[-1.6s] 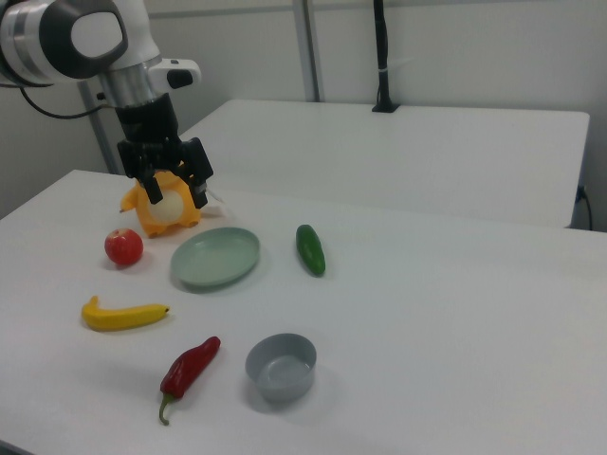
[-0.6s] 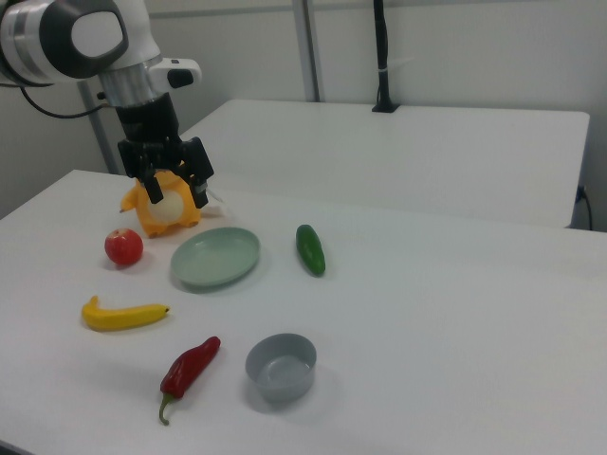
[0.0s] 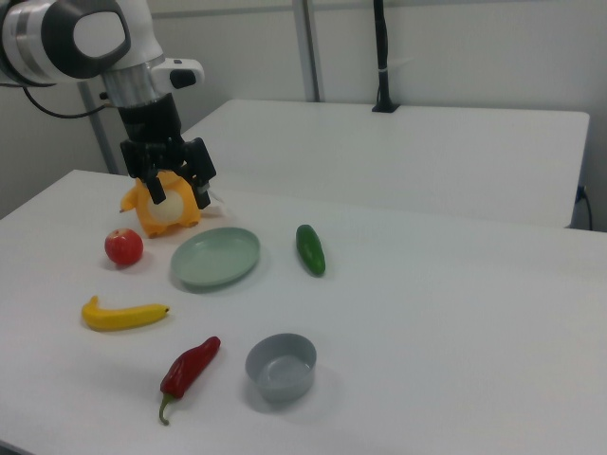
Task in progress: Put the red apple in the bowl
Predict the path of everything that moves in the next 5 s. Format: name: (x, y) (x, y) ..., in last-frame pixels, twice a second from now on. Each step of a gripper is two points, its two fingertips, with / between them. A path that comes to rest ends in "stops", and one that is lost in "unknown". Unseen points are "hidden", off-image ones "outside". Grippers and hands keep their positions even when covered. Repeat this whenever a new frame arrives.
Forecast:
gripper: (203, 205)/(163, 202) (204, 206)/(164, 202) (204, 206)/(164, 202) (205, 206)/(165, 202) (205, 206)/(165, 202) (206, 208)/(166, 204) (205, 215)/(165, 211) (193, 210)/(157, 205) (152, 200)/(121, 194) (125, 207)/(95, 201) (121, 222)/(90, 217)

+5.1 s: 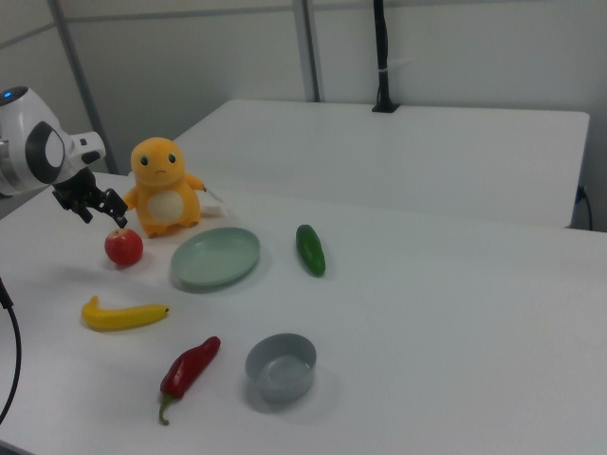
red apple: (124, 247) (124, 247) (124, 247) (125, 246) (123, 237) (113, 209) (120, 186) (180, 181) (243, 196) (262, 266) (272, 309)
gripper: (124, 225)/(93, 221) (135, 233)/(103, 232) (138, 240)/(106, 239) (140, 243)/(110, 242) (139, 237)/(114, 237) (124, 206)/(98, 204) (135, 183)/(110, 181) (200, 174)/(169, 173) (267, 189)/(228, 188) (294, 262)/(252, 254) (295, 323)/(256, 312)

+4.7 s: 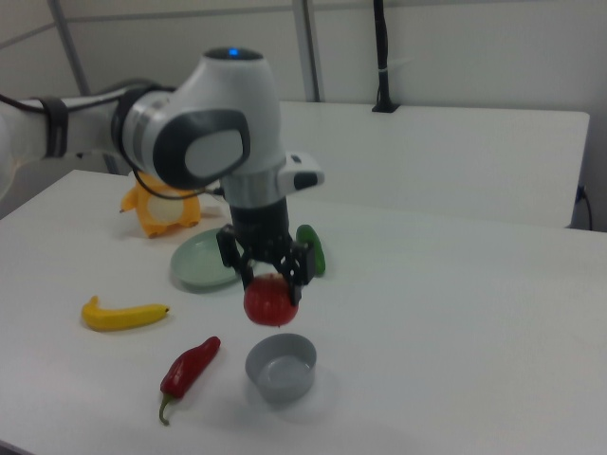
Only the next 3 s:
red apple: (270, 300) (273, 317) (275, 334) (276, 350) (273, 360) stops
gripper: (294, 298)/(253, 288) (293, 331)/(257, 319) (297, 345)/(262, 333) (300, 348)/(259, 333) (302, 331)/(261, 316) (241, 254)/(203, 249) (197, 212)/(157, 207)

